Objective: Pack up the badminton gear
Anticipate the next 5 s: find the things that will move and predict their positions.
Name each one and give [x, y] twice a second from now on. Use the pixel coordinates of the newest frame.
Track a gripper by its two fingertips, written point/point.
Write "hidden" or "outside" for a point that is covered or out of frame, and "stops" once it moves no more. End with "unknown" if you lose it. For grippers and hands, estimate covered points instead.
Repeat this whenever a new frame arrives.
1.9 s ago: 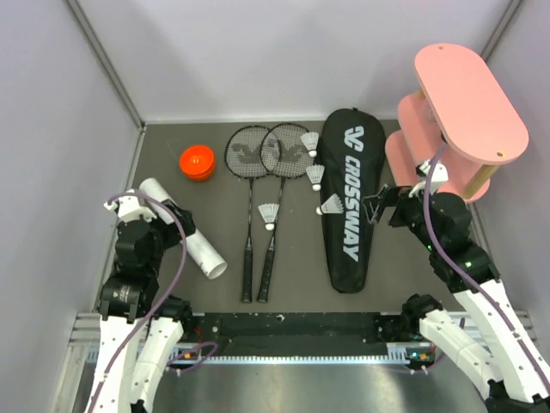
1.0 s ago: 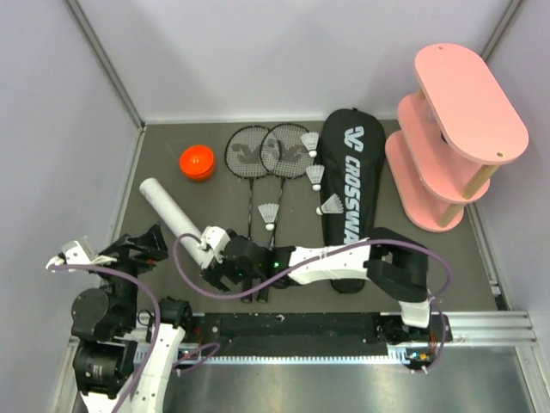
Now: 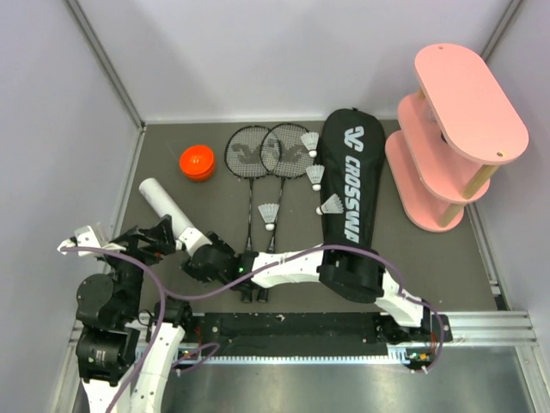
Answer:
white shuttlecock tube: [180, 228] [175, 227] [191, 237] [206, 236] [221, 234] [231, 234] [231, 236] [230, 238] [233, 236] [236, 232] [236, 228]
clear round tube lid: hidden hidden [243, 259] [262, 251] [282, 243] [295, 237] [295, 238] [295, 237] [293, 228] [287, 215] [281, 205]
robot's left gripper: [138, 225]/[166, 215] [141, 220]/[170, 210] [139, 204]/[168, 194] [192, 193]/[217, 194] [229, 218]/[248, 243] [239, 223]/[249, 251] [243, 223]/[250, 250] [243, 226]/[249, 245] [244, 222]/[252, 241] [242, 222]/[253, 240] [238, 219]/[251, 235]
robot's right gripper: [199, 269]/[213, 251] [197, 271]/[209, 253] [220, 262]/[230, 247] [256, 249]/[264, 245] [270, 237]/[277, 237] [272, 237]/[279, 237] [272, 238]/[278, 239] [270, 237]/[277, 238] [274, 219]/[286, 217] [283, 208]/[298, 202] [277, 209]/[290, 197]

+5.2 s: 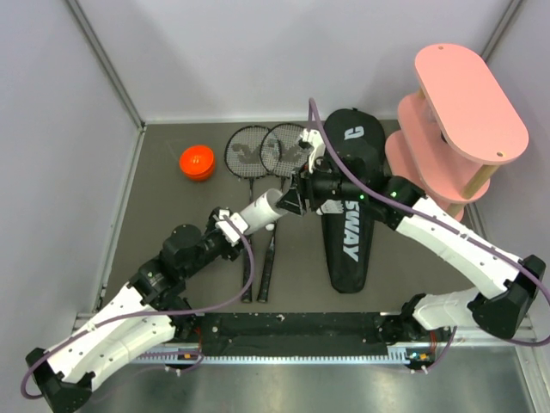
white shuttlecock tube: [236, 226] [235, 226] [238, 228] [240, 229] [236, 227] [226, 219] [218, 210] [212, 215] stops
clear round tube lid: [278, 200] [277, 200] [279, 200] [282, 200] [313, 199] [310, 239] [300, 272] stops
robot's left gripper: [238, 217]/[251, 233] [238, 217]/[252, 233] [237, 217]/[251, 233] [240, 218]/[254, 235] [235, 215]/[251, 229] [229, 202]/[247, 213] [212, 198]/[232, 210] [209, 205]/[229, 217] [204, 205]/[224, 216] [207, 206]/[227, 218] [208, 206]/[228, 218]
robot's right gripper: [275, 204]/[284, 196] [270, 213]/[278, 202] [269, 208]/[269, 208] [278, 205]/[278, 205] [309, 195]/[309, 195] [303, 266]/[303, 266] [292, 275]/[294, 273] [279, 231]/[296, 223] [259, 204]/[270, 195] [262, 209]/[270, 201] [266, 211]/[267, 210]

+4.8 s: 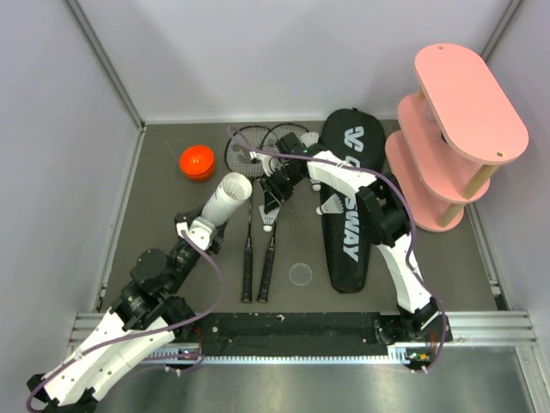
white shuttlecock tube: [211, 219] [214, 219] [219, 221] [222, 222] [225, 223] stops
white shuttlecock: [269, 217] [274, 204] [282, 193] [287, 182] [283, 178] [267, 188] [266, 191] [260, 194] [255, 200] [254, 202] hidden
robot's left gripper: [208, 206]/[227, 218] [209, 206]/[228, 219] [216, 208]/[234, 221] [221, 209]/[238, 223] [225, 211]/[241, 226] [225, 215]/[241, 230] stops
robot's right gripper: [265, 213]/[268, 209] [266, 202]/[266, 202] [284, 185]/[284, 185] [285, 186]/[285, 186] [284, 179]/[284, 179] [262, 193]/[262, 193] [274, 191]/[274, 191] [263, 198]/[263, 198] [249, 207]/[250, 205] [261, 207]/[262, 204] [244, 206]/[245, 204]

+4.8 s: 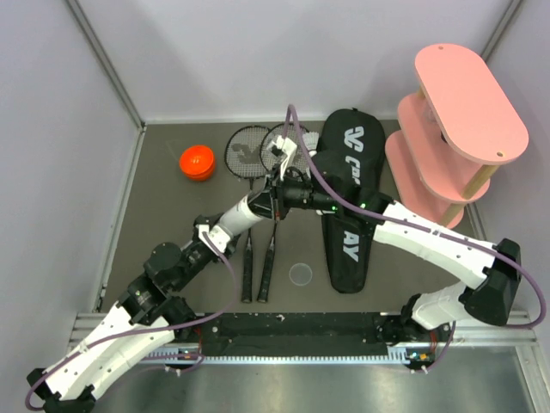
white shuttlecock: [331, 206] [331, 206] [331, 206] [329, 204] [320, 188] [295, 184] [269, 191] [260, 196] [260, 199] hidden [255, 198]
robot's right gripper: [243, 207]/[243, 207] [283, 188]/[294, 178] [325, 184]/[342, 185] [323, 200]/[333, 201] [318, 198]/[318, 198] [298, 185]/[298, 185] [266, 202]/[266, 202] [249, 215]/[255, 202] [272, 189]/[272, 189] [246, 207]/[246, 207] [283, 186]/[295, 173]

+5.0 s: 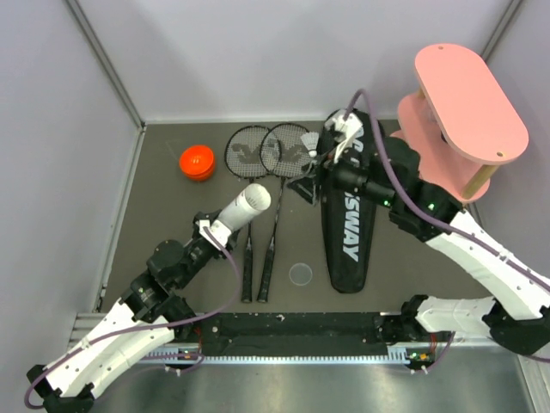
white shuttlecock: hidden [315, 176] [315, 176] [316, 178] [318, 182] [315, 179] [300, 180] [275, 185] [269, 187] [264, 189] [262, 192]
robot's right gripper: [287, 181]/[301, 168] [302, 158]/[320, 153] [298, 158]/[313, 149] [306, 173]/[312, 168] [311, 174]/[311, 174] [310, 160]/[310, 160] [297, 167]/[297, 167] [269, 172]/[269, 172] [274, 168]/[274, 168] [255, 182]/[255, 182] [265, 191]/[267, 187]

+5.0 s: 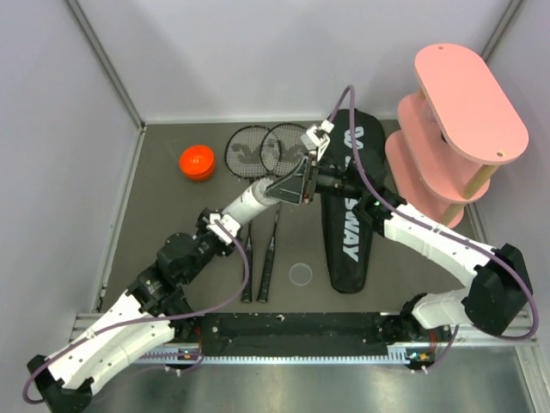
white shuttlecock: [310, 143] [310, 143] [310, 143] hidden hidden [310, 147] [310, 155] [308, 161] [307, 166] [303, 175] [299, 186]
robot's right gripper: [264, 191]/[266, 188] [258, 192]/[258, 192] [251, 193]/[251, 193] [289, 147]/[303, 139] [293, 118]/[309, 115] [291, 130]/[307, 127] [300, 155]/[312, 154] [301, 163]/[311, 163] [301, 164]/[302, 164] [311, 176]/[311, 176] [301, 189]/[301, 189]

